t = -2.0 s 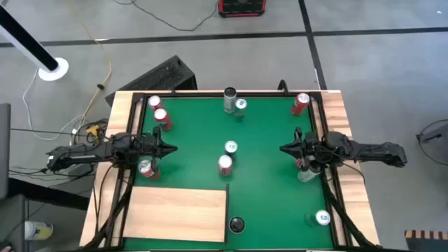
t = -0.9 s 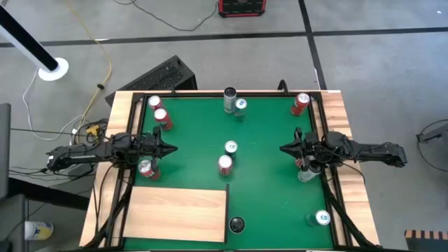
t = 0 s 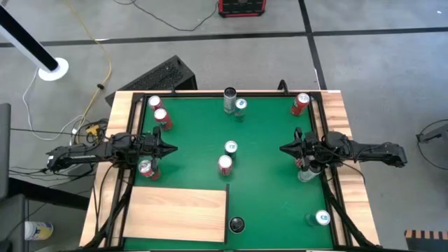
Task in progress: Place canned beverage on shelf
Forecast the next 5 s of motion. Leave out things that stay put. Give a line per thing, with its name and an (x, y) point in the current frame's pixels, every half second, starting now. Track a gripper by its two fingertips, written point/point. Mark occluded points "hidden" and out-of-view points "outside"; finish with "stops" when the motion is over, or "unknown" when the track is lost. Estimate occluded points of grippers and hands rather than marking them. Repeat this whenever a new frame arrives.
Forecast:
robot's left gripper: (178, 149)/(178, 149) (178, 149)/(178, 149) (178, 147)/(178, 147) (175, 138)/(175, 138) (170, 134)/(170, 134) (160, 134)/(160, 135) (163, 139)/(161, 149) (154, 149)/(153, 164) (153, 157)/(153, 172) (149, 160)/(148, 175) (149, 162)/(149, 176)
robot's right gripper: (280, 149)/(279, 148) (280, 149)/(279, 148) (280, 149)/(279, 148) (280, 149)/(280, 148) (287, 142)/(286, 140) (271, 148)/(270, 146) (243, 160)/(243, 158) (237, 162)/(237, 160) stops

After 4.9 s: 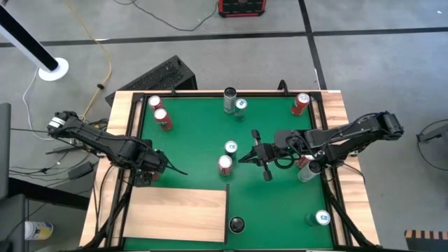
red cola can: (149, 169) (153, 169) (151, 181) hidden hidden hidden hidden (132, 226) stops
robot's left gripper: (149, 161)/(149, 176) (153, 158)/(152, 171) (148, 171)/(146, 185) (140, 182)/(137, 197) (141, 184)/(138, 199) (142, 203)/(138, 219) (136, 214)/(132, 231) (135, 218)/(132, 235) (136, 218)/(132, 237) (135, 218)/(132, 238) (131, 220)/(128, 240)

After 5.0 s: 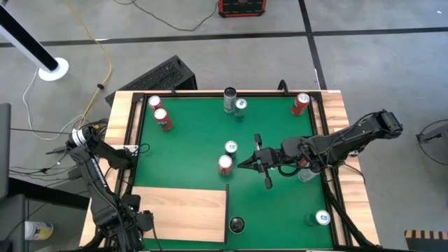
robot's left gripper: (131, 220)/(128, 240) (138, 217)/(133, 237) (144, 220)/(139, 240) (156, 207)/(154, 224) (152, 215)/(152, 215) (150, 219)/(150, 219) (147, 222)/(147, 222) (147, 229)/(147, 229) (146, 228)/(146, 228) (125, 227)/(124, 230) (129, 217)/(129, 234)

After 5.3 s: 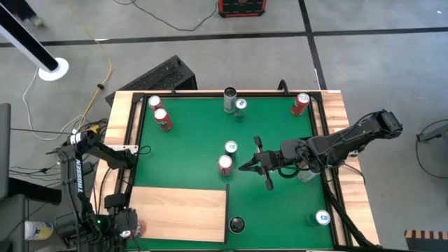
robot's left gripper: (130, 216)/(130, 238) (132, 215)/(131, 236) (130, 218)/(128, 239) (132, 220)/(126, 237) (132, 223)/(121, 238) (135, 222)/(122, 239) (132, 221)/(119, 239) (126, 216)/(114, 236) (123, 211)/(112, 232) (177, 171)/(177, 192) (192, 155)/(191, 175)
robot's right gripper: (239, 170)/(239, 169) (239, 170)/(239, 169) (239, 170)/(239, 169) (239, 170)/(239, 169) (239, 170)/(239, 169) (239, 170)/(239, 169) (239, 170)/(239, 169) (239, 170)/(238, 169) (239, 170)/(238, 169) (244, 168)/(244, 167) (259, 156)/(259, 155)

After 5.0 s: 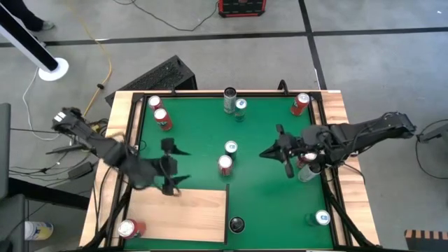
dark red soda can: (225, 165) (225, 165) (225, 165) (225, 165) (225, 165) (225, 165) (225, 165) (225, 165) (225, 165) (223, 165) (213, 172)
robot's left gripper: (193, 156)/(192, 175) (182, 142)/(180, 162) (176, 141)/(175, 160) (178, 144)/(178, 162) (186, 144)/(188, 161) (215, 151)/(217, 169) (225, 151)/(228, 167) (225, 154)/(228, 170) (226, 154)/(228, 170) (226, 157)/(228, 170) (212, 158)/(213, 172)
robot's right gripper: (260, 155)/(260, 155) (258, 154)/(258, 153) (240, 152)/(241, 151) (249, 169)/(249, 169) (256, 168)/(256, 168) stops

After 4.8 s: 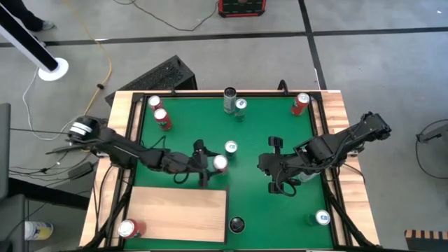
dark red soda can: (221, 165) (203, 181) (188, 206) stops
robot's left gripper: (220, 156)/(222, 170) (204, 174)/(202, 190) (192, 198)/(186, 214) (193, 196)/(189, 212) (193, 198)/(188, 216) (192, 197)/(185, 217) (181, 179)/(175, 200) (186, 176)/(184, 188) (189, 190)/(189, 190) stops
robot's right gripper: (258, 168)/(258, 167) (253, 166)/(253, 165) (251, 163)/(251, 163) (249, 164)/(249, 163) (249, 164)/(249, 163) (248, 164)/(248, 163) (223, 183)/(223, 183) (203, 213)/(203, 213) (200, 220)/(200, 220) (197, 217)/(197, 217) (197, 215)/(197, 215)

